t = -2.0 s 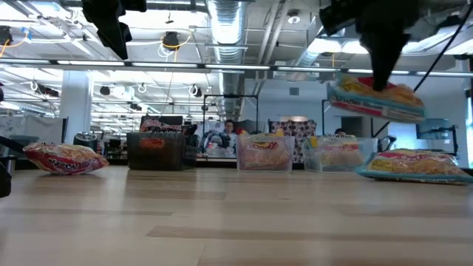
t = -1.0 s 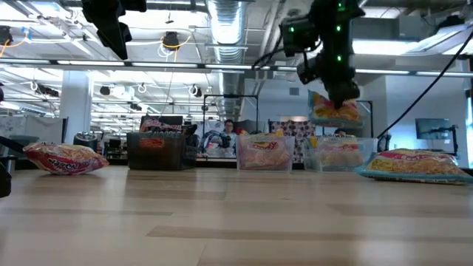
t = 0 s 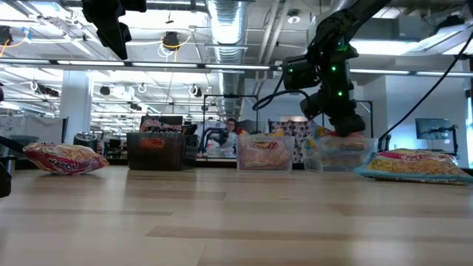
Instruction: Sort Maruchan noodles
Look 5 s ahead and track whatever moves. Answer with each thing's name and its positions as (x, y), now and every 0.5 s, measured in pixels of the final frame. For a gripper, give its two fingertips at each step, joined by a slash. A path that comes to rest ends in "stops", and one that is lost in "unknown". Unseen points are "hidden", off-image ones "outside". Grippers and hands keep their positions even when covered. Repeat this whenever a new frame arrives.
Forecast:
robot's left gripper: (124, 58)/(121, 50) (125, 58)/(121, 50) (124, 58)/(121, 50) (121, 58)/(119, 49) (118, 53)/(115, 40) (105, 37)/(99, 16) (78, 23)/outside outside outside outside outside
robot's right gripper: (344, 137)/(343, 135) (343, 127)/(341, 121) (353, 128)/(352, 125) (352, 103)/(352, 100) (338, 84)/(337, 82) (342, 62)/(342, 63) (347, 55)/(347, 57) (340, 55)/(340, 57) (335, 54)/(335, 57) stops

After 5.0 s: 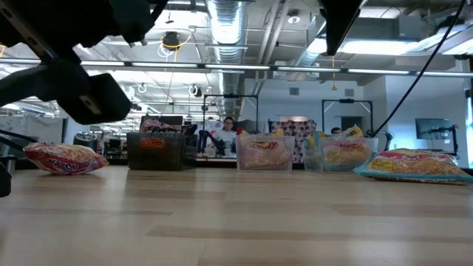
black Fire Noodle packet: (3, 180) (3, 180) (3, 180) (3, 180) (3, 180) (3, 180) (3, 180) hidden hidden hidden (57, 168)
robot's left gripper: outside outside outside (36, 133)/outside (17, 139)/outside outside outside outside outside outside (74, 160)/(74, 160)
robot's right gripper: (333, 54)/(333, 57) (331, 54)/(331, 57) (331, 53)/(332, 57) (331, 53)/(332, 57) (331, 54)/(332, 57) (323, 53)/(325, 56) (319, 57)/(322, 60) (319, 57)/(322, 60) (319, 57)/(322, 60) (319, 57)/(322, 60) (325, 59)/(327, 61)

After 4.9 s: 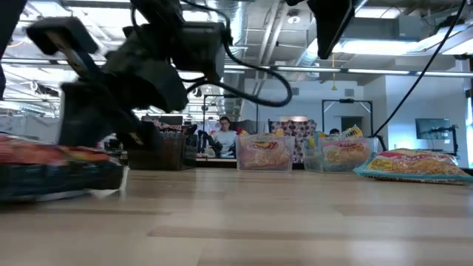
black Fire Noodle packet: (49, 171) (89, 161) (113, 160) (115, 162) stops
robot's left gripper: (59, 159)/(59, 159) (121, 161)/(121, 161) (134, 157)/(134, 157) (138, 156)/(134, 150) (155, 131)/(152, 123) (107, 116)/(103, 108) (94, 99)/(89, 91) (99, 56)/(96, 50) (55, 31)/(50, 19) (49, 82)/(46, 73) (77, 122)/(82, 115)

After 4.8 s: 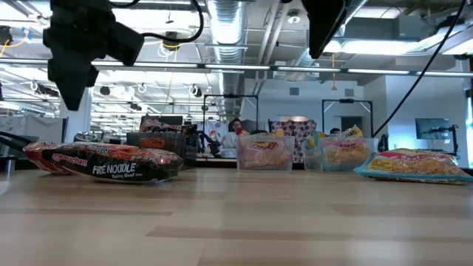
black Fire Noodle packet: (115, 163) (117, 163) (120, 163) (123, 160) (126, 155) (129, 150) (129, 149) (133, 147) (134, 150) (135, 154) (146, 157)
robot's left gripper: (72, 107)/(74, 98) (94, 138)/(103, 129) (92, 151)/(101, 143) (96, 161)/(104, 155) (100, 159)/(100, 159) (100, 159)/(100, 159) (100, 159)/(100, 159) (112, 157)/(112, 157) (113, 157)/(113, 157) (116, 156)/(116, 156) (124, 152)/(124, 152)
robot's right gripper: (314, 57)/(316, 60) (312, 58)/(314, 61) (312, 58)/(314, 61) (310, 57)/(312, 61) (315, 63)/(319, 70) (240, 66)/(250, 81) (208, 60)/(218, 80) (182, 83)/(201, 114) (168, 112)/(185, 141) (172, 117)/(189, 144) (178, 124)/(194, 149)

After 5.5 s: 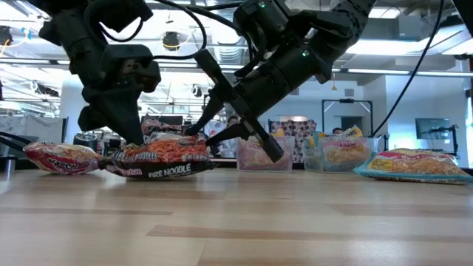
black Fire Noodle packet: (159, 157) (158, 158) (159, 158) (158, 149) (161, 138) (163, 125) (171, 112) (173, 105) (175, 104) (177, 107) (171, 115)
robot's left gripper: (140, 143)/(140, 143) (144, 143)/(144, 143) (145, 139)/(149, 131) (169, 112)/(174, 98) (164, 104)/(167, 88) (155, 105)/(155, 88) (155, 101)/(154, 83) (164, 97)/(164, 79) (165, 90)/(165, 85) (161, 90)/(161, 90) (157, 98)/(157, 98)
robot's right gripper: (187, 135)/(196, 147) (190, 140)/(191, 141) (189, 141)/(189, 142) (186, 132)/(186, 132) (185, 108)/(186, 109) (186, 96)/(186, 97) (193, 82)/(193, 82) (189, 76)/(189, 77) (186, 70)/(186, 71) (184, 66)/(189, 76) (192, 20)/(196, 42)

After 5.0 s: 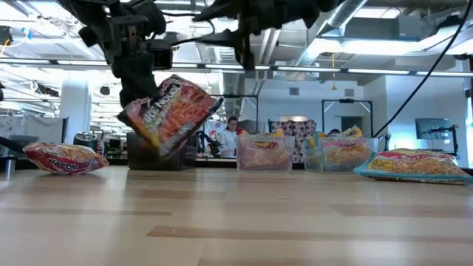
black Fire Noodle packet: (171, 115) (164, 92) (160, 76) (157, 91) (156, 108) (155, 122) (158, 125) stops
robot's left gripper: (157, 98)/(157, 98) (154, 83)/(154, 83) (150, 60)/(150, 60) (150, 77)/(150, 77) (150, 94)/(150, 94) (152, 111)/(152, 111) (159, 113)/(158, 113) (158, 113)/(156, 113) (159, 109)/(158, 108) (175, 88)/(175, 83) (179, 103)/(179, 98)
robot's right gripper: (192, 20)/(196, 42) outside/(199, 21) (199, 8)/(202, 30) (200, 9)/(203, 31) (204, 19)/(207, 40) (204, 16)/(207, 38) (206, 22)/(209, 43) (207, 23)/(210, 44) (207, 26)/(210, 46) (209, 28)/(213, 49) (214, 28)/(216, 49)

